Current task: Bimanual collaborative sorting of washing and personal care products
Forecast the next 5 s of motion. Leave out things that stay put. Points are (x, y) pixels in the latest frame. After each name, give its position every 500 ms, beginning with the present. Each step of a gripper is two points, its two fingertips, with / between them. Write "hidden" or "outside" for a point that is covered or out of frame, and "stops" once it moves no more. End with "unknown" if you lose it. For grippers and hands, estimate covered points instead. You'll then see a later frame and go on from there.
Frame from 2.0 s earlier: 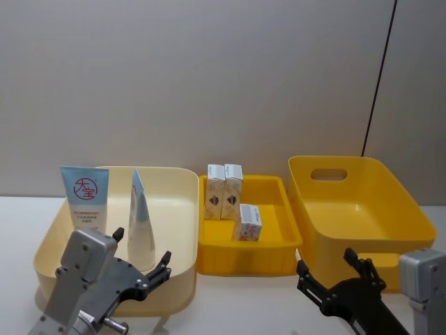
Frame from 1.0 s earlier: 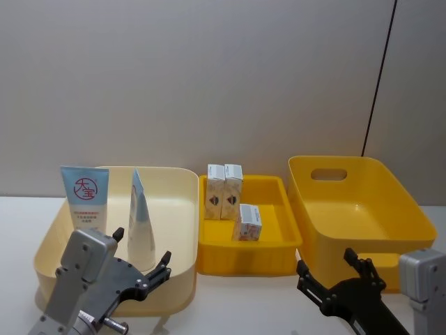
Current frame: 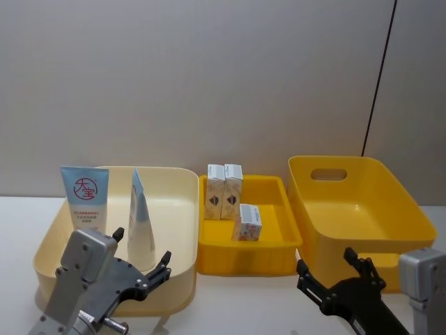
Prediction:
white and pink carton: (247, 229) (247, 229) (247, 229) (247, 229) (247, 229) (247, 229) (247, 229) (245, 229) (244, 229) (241, 229) (238, 217)
robot's right gripper: (300, 263)/(346, 250) (273, 224)/(318, 212) (252, 197)/(296, 192) (246, 204)/(289, 200) (247, 214)/(289, 209) (241, 214)/(282, 211) (230, 218)/(270, 217) (225, 221)/(265, 218) (228, 221)/(259, 218) (234, 220)/(252, 219) (232, 210)/(250, 208)

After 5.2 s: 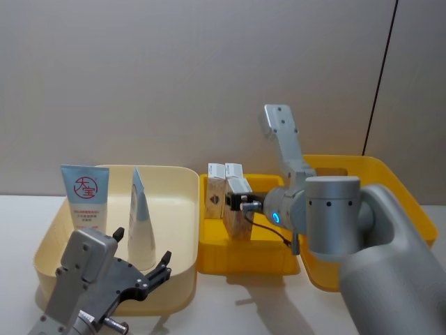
white and pink carton: (238, 209) (256, 163) (308, 118) (356, 111) (365, 138) (371, 189) (375, 246) (376, 258) stops
robot's left gripper: (121, 228)/(166, 252) (121, 228)/(166, 252) (121, 228)/(166, 252) (121, 228)/(166, 252) (121, 228)/(166, 252) (121, 228)/(166, 252) (121, 228)/(166, 252) (128, 203)/(172, 228) (134, 192)/(177, 213) (127, 188)/(170, 206) (130, 187)/(171, 204)
robot's right gripper: (232, 197)/(250, 195) (242, 154)/(260, 151) (295, 100)/(315, 98) (367, 93)/(389, 90) (366, 125)/(387, 122) (340, 148)/(373, 143) (330, 155)/(373, 149) (328, 157)/(371, 151) stops

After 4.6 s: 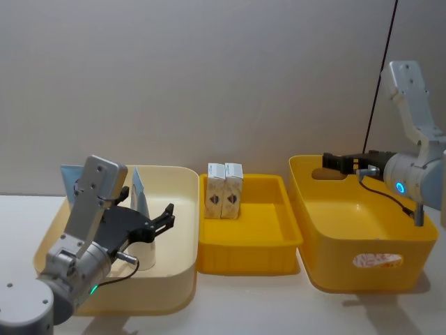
blue and white tube: (141, 223) (141, 223) (141, 223) (137, 223) (133, 223) (129, 223) (129, 223) (129, 198) (129, 156) (137, 116) (149, 86)
robot's left gripper: (126, 188)/(169, 206) (130, 186)/(171, 204) (121, 189)/(161, 207) (116, 190)/(154, 207) (123, 194)/(142, 203) (127, 197)/(137, 201) (127, 197)/(137, 201) (127, 190)/(136, 195) (127, 141)/(137, 146) (137, 80)/(148, 86) (146, 58)/(158, 64)
robot's right gripper: (327, 157)/(370, 152) (327, 157)/(371, 152) (327, 157)/(371, 152) (327, 157)/(371, 152) (327, 157)/(371, 152) (327, 157)/(371, 152) (327, 157)/(370, 152) (327, 157)/(370, 152) (326, 158)/(370, 152) (310, 154)/(351, 145) (280, 164)/(318, 148)

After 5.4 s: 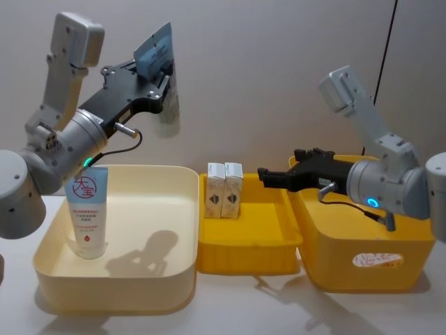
blue and white tube: (158, 82) (173, 88) (179, 96) (180, 102) stops
robot's left gripper: (156, 56)/(167, 61) (170, 62)/(181, 67) (179, 69)/(190, 75) (180, 74)/(191, 79) (180, 76)/(191, 81) (180, 76)/(191, 81) (179, 76)/(190, 81) (179, 76)/(190, 81) (179, 76)/(190, 81) (179, 76)/(190, 81) (171, 70)/(201, 85)
robot's right gripper: (261, 173)/(296, 153) (229, 161)/(264, 138) (182, 161)/(214, 132) (166, 162)/(196, 129) (163, 155)/(193, 122) (161, 152)/(187, 124) (162, 148)/(182, 127) stops

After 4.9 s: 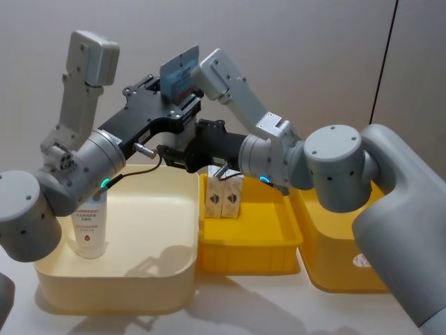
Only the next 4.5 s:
blue and white tube: (178, 105) (197, 99) (254, 82) (314, 78) (357, 107) (369, 133) (355, 178) (345, 214) (346, 218) (346, 219)
robot's left gripper: (173, 71)/(199, 84) (164, 67)/(208, 89) stops
robot's right gripper: (161, 148)/(182, 127) (178, 142)/(198, 121) (236, 123)/(257, 103) (296, 118)/(318, 101) (342, 143)/(365, 127) (357, 168)/(379, 155) (357, 183)/(378, 171) (356, 190)/(385, 174) stops

